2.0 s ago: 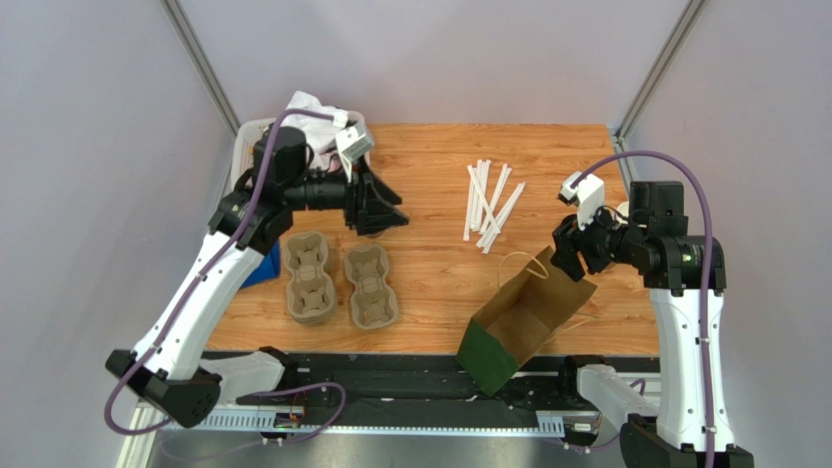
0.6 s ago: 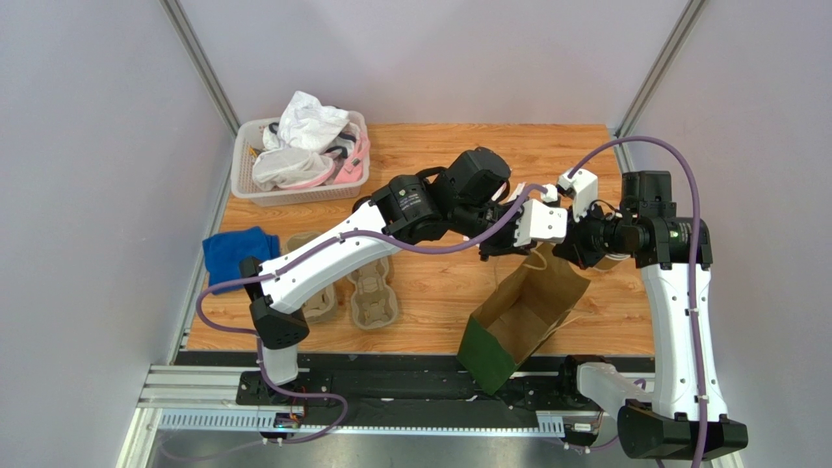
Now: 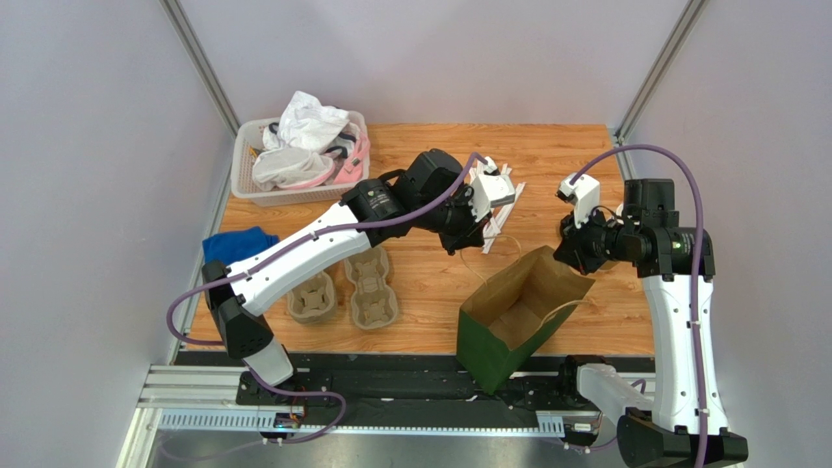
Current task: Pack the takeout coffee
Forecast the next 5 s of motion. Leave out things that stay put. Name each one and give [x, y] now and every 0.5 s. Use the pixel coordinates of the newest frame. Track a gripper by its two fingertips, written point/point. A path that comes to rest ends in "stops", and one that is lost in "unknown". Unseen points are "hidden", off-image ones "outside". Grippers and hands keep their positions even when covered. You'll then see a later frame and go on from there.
robot's left gripper: [485, 245]/[485, 245] [490, 271]/[490, 271] [489, 288]/[489, 288] [454, 231]/[469, 250] [388, 211]/[403, 228] [354, 241]/[369, 262] [352, 234]/[362, 252] [356, 234]/[363, 248] [356, 249]/[361, 258] [359, 251]/[364, 259] [362, 254]/[363, 256]
robot's right gripper: [555, 256]/[555, 256] [556, 257]/[556, 257] [556, 258]/[556, 258] [549, 257]/[549, 257] [536, 259]/[536, 259] [529, 257]/[540, 246] [526, 253]/[545, 236] [526, 247]/[551, 227] stops

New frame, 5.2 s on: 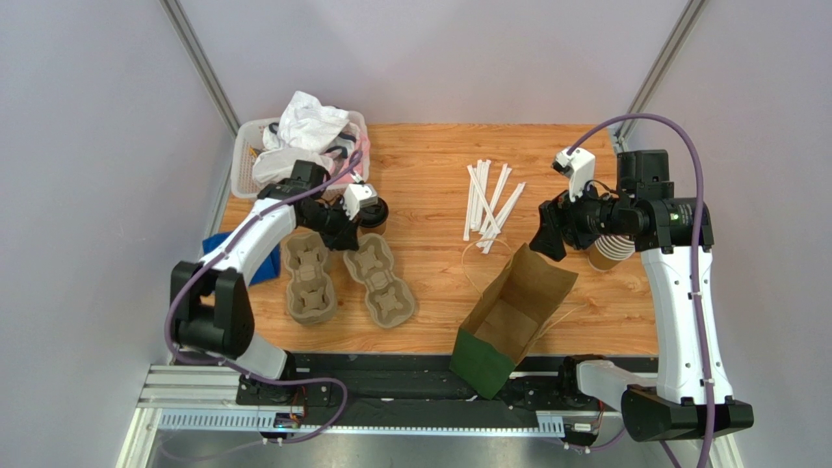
green paper bag: [512, 319] [512, 319] [512, 319] [512, 319] [515, 312] [509, 315] [502, 310] [492, 297] [475, 294] [463, 300] [456, 305]
brown pulp cup carrier: [380, 281] [371, 207] [378, 197] [386, 199] [397, 188] [449, 207] [483, 241] [490, 269] [482, 278] [470, 293] [461, 299]
robot's left gripper: [358, 246]/[359, 248] [341, 174]/[341, 175] [341, 164]/[341, 165] [349, 165]/[349, 165] [353, 159]/[354, 160] [410, 157]/[410, 158] [462, 205]/[462, 206] [479, 247]/[479, 248] [475, 262]/[475, 262] [468, 287]/[468, 287] [461, 286]/[461, 286]
robot's right gripper: [531, 246]/[558, 225] [538, 244]/[561, 224] [541, 256]/[561, 232] [543, 265]/[554, 251] [542, 253]/[542, 253] [520, 251]/[520, 251] [515, 244]/[515, 244] [510, 240]/[510, 240] [496, 242]/[496, 242] [481, 247]/[481, 247] [468, 257]/[468, 257]

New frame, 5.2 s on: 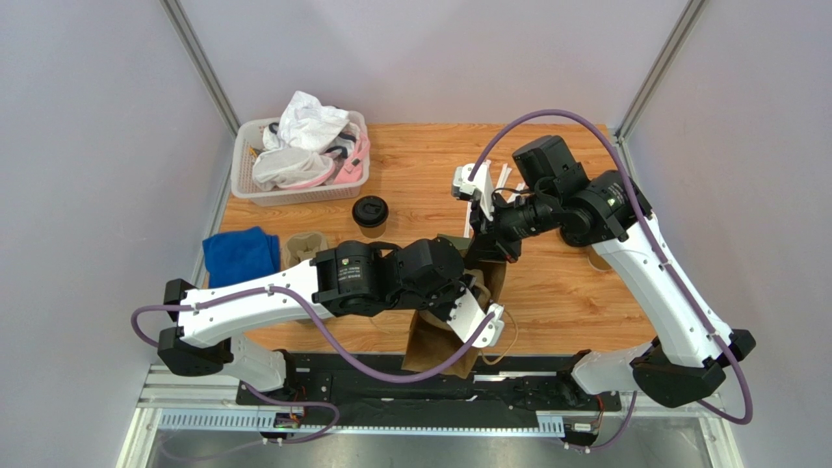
green paper bag: [454, 307] [449, 308] [445, 312] [441, 322] [443, 331] [442, 332] [436, 323] [429, 311] [437, 307] [443, 303] [452, 304]
brown pulp cup carrier: [458, 302] [450, 306] [447, 309] [444, 314] [441, 322] [439, 325] [434, 318] [426, 314] [434, 314] [443, 312] [449, 313]
robot's left gripper: [460, 278]/[460, 278] [458, 283]/[458, 283] [458, 284]/[458, 284] [458, 280]/[458, 280] [451, 292]/[451, 292] [448, 292]/[447, 295] [453, 274]/[448, 298] [457, 258]/[453, 285] [422, 183]/[434, 221] [360, 179]/[389, 206] [369, 197]/[398, 215]
robot's right gripper: [467, 257]/[467, 257] [463, 258]/[463, 258] [456, 262]/[456, 262] [453, 271]/[453, 271] [453, 275]/[453, 275] [453, 274]/[453, 274] [449, 267]/[449, 267] [457, 264]/[457, 264] [469, 264]/[469, 264] [482, 262]/[482, 262] [493, 269]/[493, 269]

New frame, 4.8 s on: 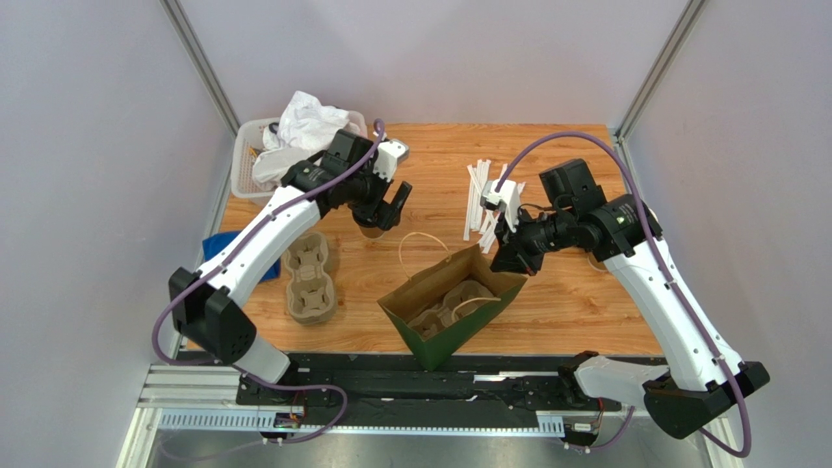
coffee cup with black lid: [370, 217] [370, 217] [370, 217] [372, 218] [372, 218] [372, 217] [376, 215] [393, 161] [434, 211] [452, 250] [456, 275]
robot's left gripper: [369, 201]/[398, 221] [360, 193]/[390, 208] [357, 202]/[385, 215] [359, 202]/[385, 214] [359, 204]/[383, 216] [360, 203]/[383, 215] [364, 200]/[386, 211] [366, 131]/[388, 151] [421, 202]/[423, 248] [450, 234]/[449, 276] [462, 249]/[458, 289]
robot's right gripper: [492, 269]/[492, 269] [493, 269]/[493, 269] [491, 269]/[491, 269] [490, 269]/[490, 269] [490, 268]/[490, 268] [490, 268]/[490, 268] [489, 261]/[489, 261] [495, 252]/[495, 252] [495, 247]/[495, 247] [495, 243]/[495, 243] [497, 249]/[497, 249]

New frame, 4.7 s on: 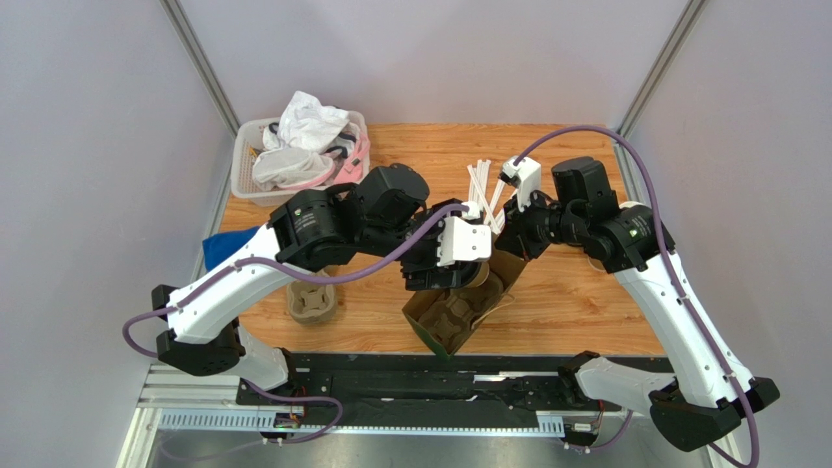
green paper bag: [459, 299] [456, 304] [452, 305] [449, 304] [449, 303] [449, 303] [441, 295] [430, 289] [426, 292] [426, 288] [424, 283]
brown pulp cup carrier: [456, 312] [454, 315] [450, 315] [448, 310] [447, 307] [447, 307] [445, 296] [439, 286] [433, 290] [431, 288] [430, 284]
coffee cup with black lid: [462, 269] [451, 281] hidden [442, 298] [442, 298] [442, 298] hidden hidden hidden hidden hidden
robot's left gripper: [456, 240]/[455, 281] [463, 254]/[458, 293] [458, 271]/[448, 306] [456, 266]/[447, 300] [454, 272]/[444, 305] [452, 274]/[442, 307] [440, 276]/[431, 309] [411, 268]/[409, 301] [410, 259]/[412, 291] stops
robot's right gripper: [496, 245]/[496, 245] [497, 248]/[497, 248] [491, 256]/[491, 256] [495, 276]/[496, 275] [485, 277]/[502, 255] [472, 258]/[488, 231] [468, 242]/[468, 242] [465, 267]/[465, 267] [461, 265]/[461, 265] [459, 266]/[459, 266] [455, 269]/[455, 269]

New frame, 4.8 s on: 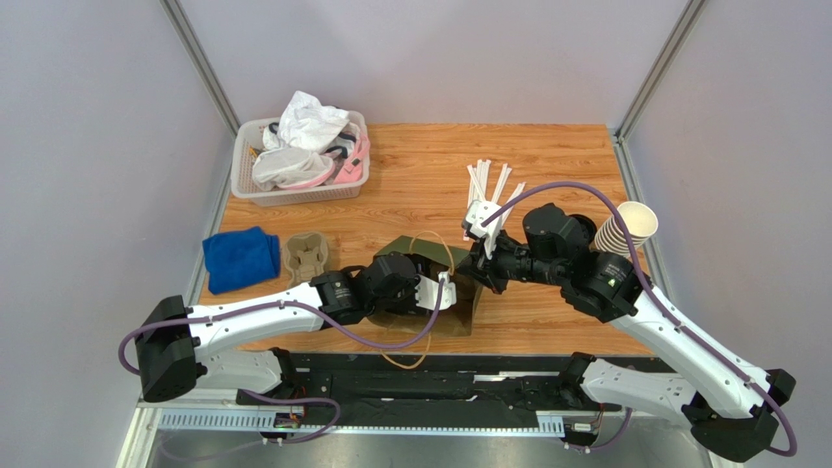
green paper bag: [425, 286] [423, 277] [424, 273] [425, 271] [424, 273] [422, 274] [426, 260] [429, 242] [435, 233] stops
brown pulp cup carrier: [430, 286] [428, 280] [428, 276] [428, 275] [427, 276] [426, 277] [429, 266] [431, 251] [435, 244] stops
robot's left gripper: [408, 259]/[411, 289] [408, 254]/[410, 284] [409, 252]/[411, 281] [407, 249]/[410, 279] [405, 247]/[408, 277] [404, 249]/[406, 279] [407, 243]/[409, 272] [411, 233]/[412, 262] [414, 225]/[415, 252] stops
robot's right gripper: [456, 269]/[456, 269] [454, 263]/[454, 263] [450, 267]/[459, 250] [455, 250]/[455, 250] [455, 258]/[455, 258] [452, 260]/[452, 260] [451, 247]/[451, 247] [452, 228]/[452, 228] [454, 209]/[454, 209] [456, 204]/[456, 204] [458, 201]/[458, 201]

